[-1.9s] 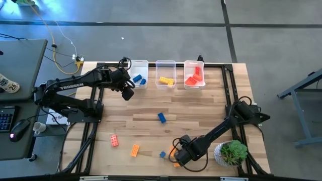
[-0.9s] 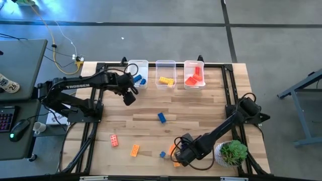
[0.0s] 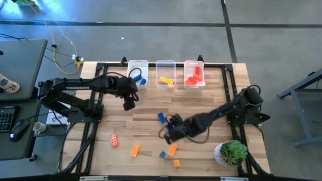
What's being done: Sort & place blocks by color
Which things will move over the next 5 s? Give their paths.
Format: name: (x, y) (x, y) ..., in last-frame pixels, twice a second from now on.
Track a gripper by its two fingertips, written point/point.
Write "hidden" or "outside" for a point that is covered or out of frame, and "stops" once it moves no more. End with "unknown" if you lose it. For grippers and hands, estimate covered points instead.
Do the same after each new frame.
blue block: (169, 128) (157, 110) (155, 98) (156, 87) (159, 81) (157, 82) (156, 84) (154, 85) (153, 85) (153, 86) (151, 82)
robot's left gripper: (133, 93)/(134, 99) (139, 92)/(139, 99) (145, 96)/(144, 103) (152, 88)/(151, 94) (155, 81)/(155, 87) (155, 81)/(155, 87) (155, 84)/(154, 90) (155, 84)/(154, 90) (155, 84)/(154, 88) (154, 84)/(154, 87) (154, 80)/(153, 83)
robot's right gripper: (169, 132)/(172, 130) (157, 116)/(160, 114) (152, 104)/(153, 101) (156, 92)/(157, 88) (158, 87)/(159, 84) (157, 90)/(158, 87) (155, 90)/(156, 87) (152, 91)/(153, 88) (152, 91)/(154, 87) (153, 91)/(155, 88) (156, 90)/(160, 85)

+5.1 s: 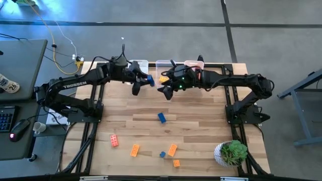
blue block: (150, 80) (138, 77) (138, 77) hidden hidden hidden (136, 76) stops
yellow-orange block: (172, 150) (172, 150) (172, 150) (172, 150) (172, 150) (172, 150) (171, 148) (169, 144) (167, 140) (162, 126) (161, 92)
robot's left gripper: (151, 78)/(152, 82) (135, 71)/(137, 73) (134, 75)/(137, 78) (135, 73)/(138, 78) (138, 83)/(141, 88) (133, 98)/(136, 103) (129, 109)/(132, 114) (126, 113)/(129, 118) (115, 111)/(119, 116) (114, 113)/(118, 118) (114, 114)/(118, 118)
robot's right gripper: (158, 90)/(161, 85) (164, 93)/(169, 89) (165, 105)/(171, 101) (168, 123)/(170, 116) (174, 138)/(170, 130) (179, 148)/(172, 142) (177, 150)/(170, 145) (176, 149)/(170, 145) (175, 147)/(173, 144) (168, 127)/(167, 123) (166, 96)/(166, 92)

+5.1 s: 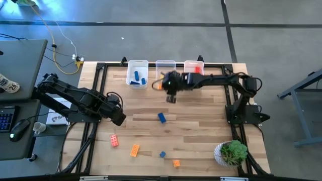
yellow-orange block: (161, 84) (163, 64) (164, 67) (164, 70) stops
red block: (114, 140) (114, 140) hidden hidden hidden (114, 140) (114, 141) (114, 141) (116, 138) (120, 130) (125, 124)
robot's left gripper: (113, 114)/(119, 118) (114, 116)/(120, 117) (112, 125)/(120, 125) (111, 139)/(119, 139) (111, 142)/(118, 142) (111, 141)/(118, 141) (111, 141)/(118, 141) (110, 142)/(117, 142) (111, 141)/(115, 142) (118, 132)/(121, 133) (124, 124)/(126, 126)
robot's right gripper: (166, 90)/(167, 87) (166, 69)/(167, 66) (166, 71)/(167, 68) (166, 73)/(167, 70) (165, 75)/(167, 69) (165, 75)/(167, 69) (165, 74)/(167, 69) (165, 74)/(167, 69) (163, 77)/(165, 71) (159, 87)/(159, 80) (154, 100)/(152, 94)

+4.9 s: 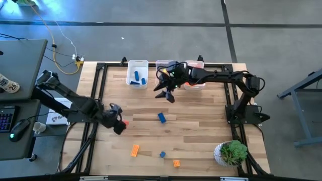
red block: (124, 124) (128, 121) (132, 118) (138, 116) (144, 114) (147, 111) (149, 108) (159, 96) (169, 85) hidden hidden
robot's left gripper: (122, 126)/(124, 128) (130, 120)/(130, 122) (134, 119)/(132, 120) (140, 118)/(138, 120) (145, 115)/(143, 117) (149, 113)/(147, 114) (152, 109)/(147, 112) (154, 97)/(153, 100) (152, 88)/(154, 90) (145, 89)/(149, 91) (140, 97)/(144, 100)
robot's right gripper: (155, 97)/(154, 91) (149, 109)/(146, 103) (145, 116)/(141, 108) (144, 114)/(140, 106) (145, 116)/(141, 108) (145, 116)/(144, 113) (147, 111)/(146, 109) (154, 102)/(154, 100) (170, 84)/(171, 82) (184, 69)/(186, 67) (189, 70)/(191, 68)

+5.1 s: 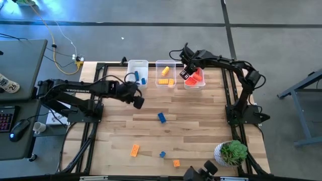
robot's left gripper: (139, 99)/(143, 102) (135, 106)/(139, 110) (125, 107)/(129, 111) stops
robot's right gripper: (189, 71)/(190, 69) (188, 75)/(192, 71) (183, 80)/(188, 78) (162, 92)/(166, 89) (155, 101)/(158, 97) (148, 102)/(152, 97) (157, 108)/(162, 105) (159, 116)/(164, 112) (160, 119)/(165, 115) stops

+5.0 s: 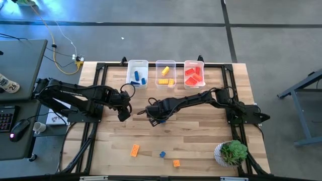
blue block: (162, 118) hidden hidden (148, 105) (144, 86) (142, 83) (140, 82) (139, 81) (139, 80) (139, 78) (138, 76)
robot's left gripper: (125, 105)/(128, 111) (125, 105)/(128, 111) (125, 105)/(128, 110) (126, 100)/(129, 104) (137, 93)/(140, 96) (140, 92)/(143, 93) (140, 92)/(143, 93) (142, 92)/(144, 92) (143, 91)/(144, 91) (139, 80)/(140, 81) (135, 76)/(136, 77)
robot's right gripper: (159, 119)/(164, 115) (160, 122)/(165, 119) (161, 122)/(163, 119) (153, 112)/(154, 109) (152, 101)/(152, 97) (149, 96)/(150, 92) (146, 95)/(146, 91) (146, 93)/(146, 89) (146, 94)/(149, 86) (150, 96)/(155, 88) (149, 92)/(153, 84)

